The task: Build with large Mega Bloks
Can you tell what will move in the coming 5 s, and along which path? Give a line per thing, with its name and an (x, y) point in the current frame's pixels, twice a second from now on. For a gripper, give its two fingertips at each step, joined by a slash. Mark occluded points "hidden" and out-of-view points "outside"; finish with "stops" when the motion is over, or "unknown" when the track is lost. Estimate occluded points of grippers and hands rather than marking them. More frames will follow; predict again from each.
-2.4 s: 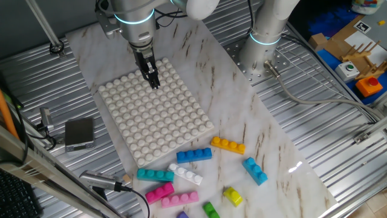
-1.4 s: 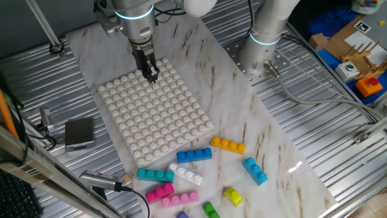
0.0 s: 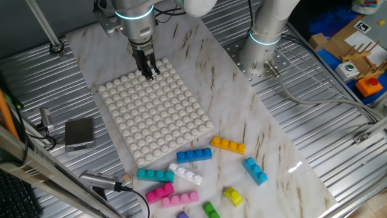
gripper: (150, 81)/(149, 80) (150, 81)/(149, 80) (150, 81)/(149, 80) (149, 80)/(149, 80) (150, 80)/(150, 80) (150, 79)/(150, 79) (149, 80)/(149, 80) (150, 80)/(150, 80) (150, 79)/(150, 79) (145, 79)/(145, 79) (138, 79)/(138, 79)

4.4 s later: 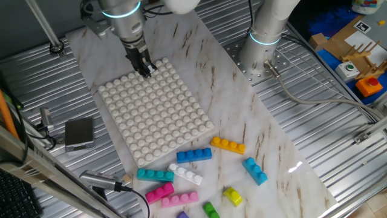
gripper: (146, 79)/(146, 79) (139, 79)/(139, 79) (137, 79)/(137, 79) (138, 78)/(138, 78) (138, 78)/(138, 78) (139, 84)/(139, 84) (144, 98)/(144, 98) (152, 109)/(152, 109) (152, 108)/(152, 108) (152, 109)/(152, 109) (156, 114)/(156, 114)

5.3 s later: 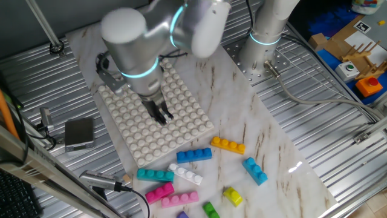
gripper: (162, 122)/(162, 122) (172, 137)/(172, 137) (173, 138)/(173, 138) (172, 137)/(172, 137) (176, 139)/(176, 139) (184, 142)/(184, 142) (190, 154)/(186, 145) (190, 155)/(185, 146) (190, 155)/(185, 146) (190, 156)/(186, 146) (192, 157)/(189, 147)

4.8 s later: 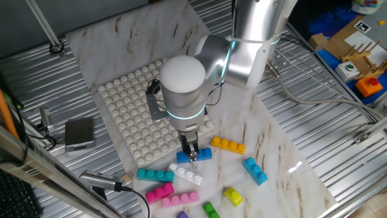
blue four-stud block: (194, 155) (194, 155) (194, 155) (194, 155) (194, 156) (194, 154) (193, 151) (188, 146) (184, 142) (184, 141) (177, 134)
gripper: (191, 156)/(188, 147) (193, 158)/(189, 148) (192, 159)/(189, 150) (192, 161)/(189, 151) (191, 162)/(188, 153) (191, 160)/(189, 153) (192, 156)/(189, 149) (185, 148)/(181, 142) (183, 147)/(179, 142) (183, 148)/(179, 143) (176, 141)/(172, 135)

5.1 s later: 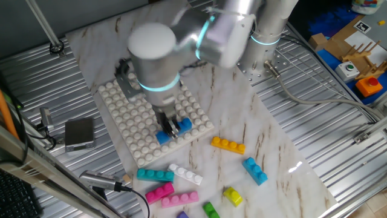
blue four-stud block: (174, 131) (163, 115) (162, 112) (162, 111) (163, 111) (162, 111) (151, 113) (150, 111) (151, 111) (152, 112) (154, 113)
gripper: (172, 136)/(168, 130) (161, 120)/(157, 115) (159, 116)/(155, 110) (159, 116)/(155, 111) (160, 116)/(156, 110) (157, 115)/(154, 110) (147, 117)/(144, 111) (147, 115)/(143, 110) (148, 115)/(144, 110) (150, 116)/(146, 111) (151, 118)/(147, 113)

